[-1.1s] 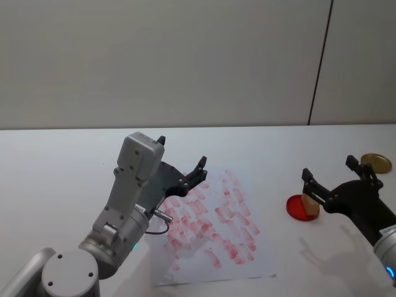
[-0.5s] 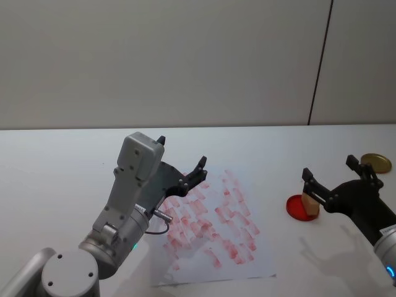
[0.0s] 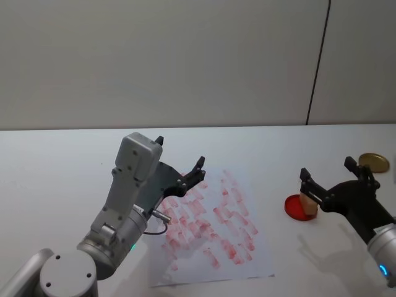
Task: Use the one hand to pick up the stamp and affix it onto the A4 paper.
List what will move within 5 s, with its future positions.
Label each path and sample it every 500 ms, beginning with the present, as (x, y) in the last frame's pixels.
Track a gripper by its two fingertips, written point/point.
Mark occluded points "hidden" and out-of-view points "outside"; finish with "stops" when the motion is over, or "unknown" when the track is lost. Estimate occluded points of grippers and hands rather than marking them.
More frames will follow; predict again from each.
wooden stamp: (310, 202) (310, 202) (310, 202) (310, 202) (309, 203) (308, 204) (310, 205) (307, 185) (305, 165) (295, 146) (269, 154)
robot's right gripper: (303, 173)/(344, 161) (302, 175)/(345, 169) (298, 182)/(338, 178) (292, 191)/(328, 188) (295, 197)/(313, 195) (300, 199)/(309, 198) (302, 203)/(311, 202) (301, 203)/(310, 203) (299, 176)/(308, 175) (287, 137)/(297, 135) (262, 149)/(272, 147)

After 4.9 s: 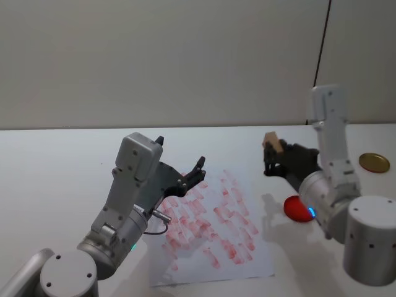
wooden stamp: (274, 148) (249, 178) (243, 187) (237, 195) (233, 201) (235, 197) (241, 160) (273, 149) (296, 167) (301, 188) (300, 199)
robot's right gripper: (267, 144)/(277, 142) (242, 175)/(251, 173) (227, 194)/(235, 192) (224, 201)/(232, 199) (225, 206)/(233, 204) (226, 198)/(235, 196) (231, 160)/(240, 158) (264, 148)/(273, 146) (287, 168)/(297, 167) (293, 188)/(302, 187) (286, 193)/(304, 192)

